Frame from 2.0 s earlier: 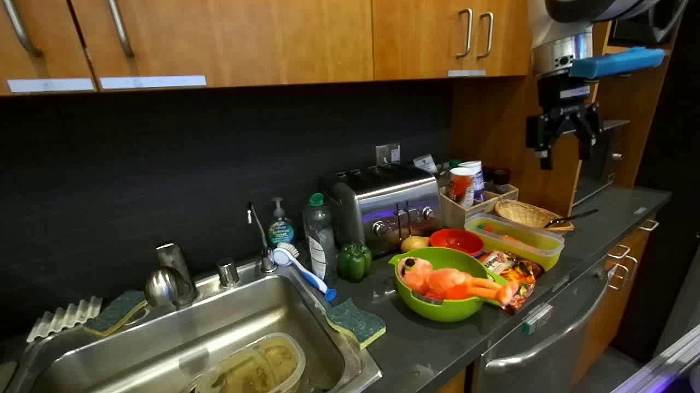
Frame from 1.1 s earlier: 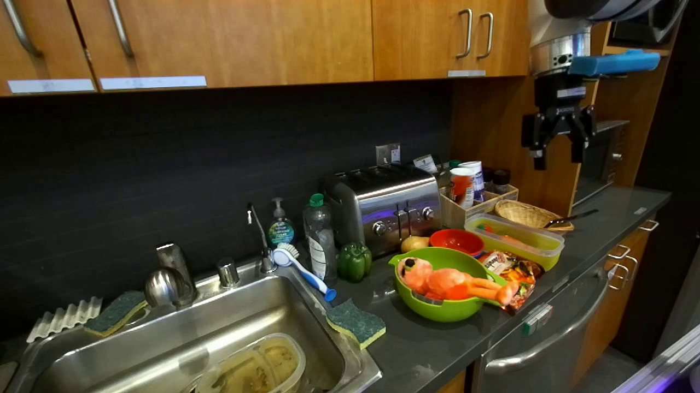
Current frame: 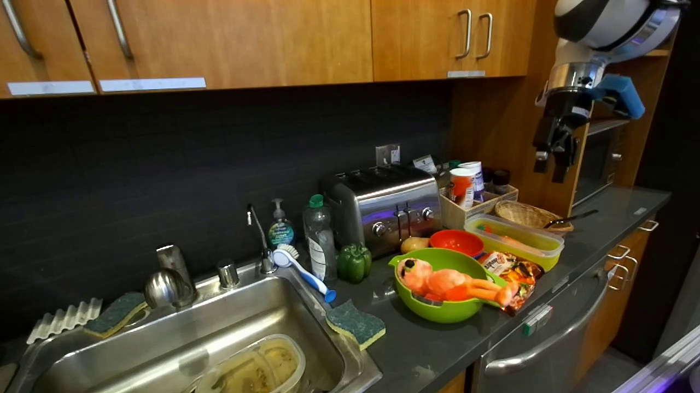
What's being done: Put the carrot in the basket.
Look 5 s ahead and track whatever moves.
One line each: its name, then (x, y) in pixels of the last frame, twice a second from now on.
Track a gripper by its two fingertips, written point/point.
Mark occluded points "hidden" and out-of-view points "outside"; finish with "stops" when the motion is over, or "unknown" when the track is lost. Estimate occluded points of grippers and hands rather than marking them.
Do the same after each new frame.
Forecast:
gripper: (557, 184)/(541, 174) (543, 185)/(528, 176) (536, 175)/(519, 168) (541, 169)/(519, 169) (547, 170)/(521, 175) (552, 177)/(524, 181) (551, 178)/(524, 182) (541, 193)/(516, 197) (539, 209)/(515, 212) (537, 221)/(514, 225) (534, 225)/(511, 229)

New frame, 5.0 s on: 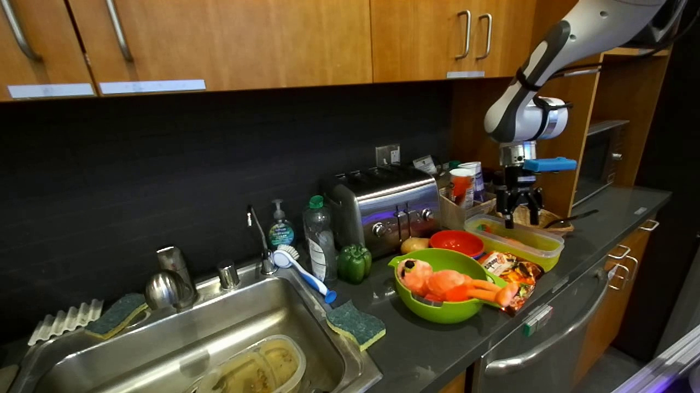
gripper: (534, 225)/(511, 229) (529, 229)/(509, 232) (525, 233)/(513, 235) (528, 226)/(506, 230) (525, 226)/(503, 230) (522, 229)/(500, 234) (522, 230)/(500, 236) (520, 235)/(504, 238) (514, 238)/(511, 239) (520, 237)/(508, 239) (521, 236)/(508, 239)

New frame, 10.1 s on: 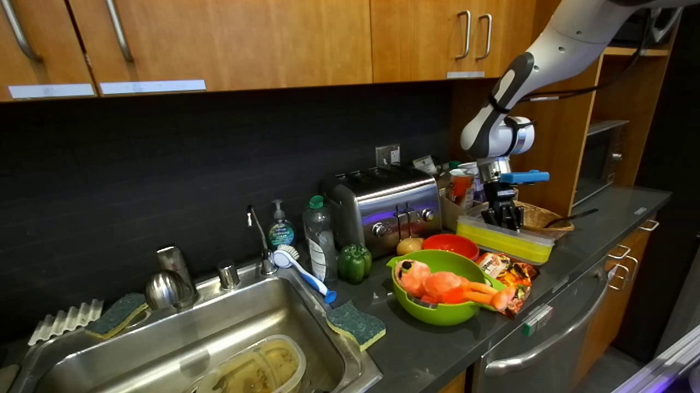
gripper: (515, 244)/(505, 246) (511, 240)/(500, 243) (512, 235)/(501, 237) (512, 230)/(500, 232) (517, 226)/(505, 229) (524, 221)/(512, 224) (528, 221)/(515, 223) (536, 220)/(512, 225) (535, 225)/(516, 229) (533, 229)/(513, 233) (529, 233)/(510, 236)

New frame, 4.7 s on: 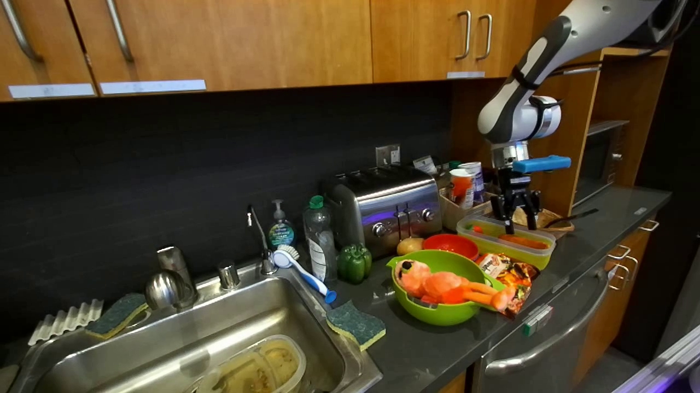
orange carrot with green leaves: (515, 238) (516, 238) (517, 238) (519, 238) (519, 238) (518, 238) (518, 229) (521, 220) (524, 215) (528, 207) (538, 195)
gripper: (532, 230)/(511, 234) (528, 233)/(509, 237) (526, 236)/(508, 240) (526, 239)/(508, 243) (523, 243)/(513, 245) (522, 242)/(512, 244) (522, 232)/(512, 234) (526, 220)/(516, 222) (530, 219)/(519, 220) (532, 210)/(521, 211) (542, 197)/(530, 196)

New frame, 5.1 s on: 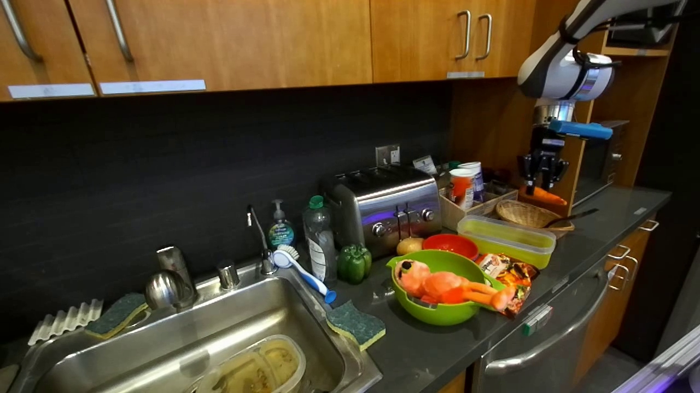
orange carrot with green leaves: (539, 193) (539, 200) (538, 207) (544, 211) (546, 214) (549, 217) stops
gripper: (542, 197)/(530, 196) (542, 206)/(531, 204) (541, 210)/(531, 208) (548, 216)/(539, 214) (549, 219)/(542, 217) (551, 221)/(545, 220) (552, 221)/(546, 219) (555, 218)/(542, 214) (553, 216)/(539, 212) (548, 208)/(531, 207) (555, 206)/(535, 209)

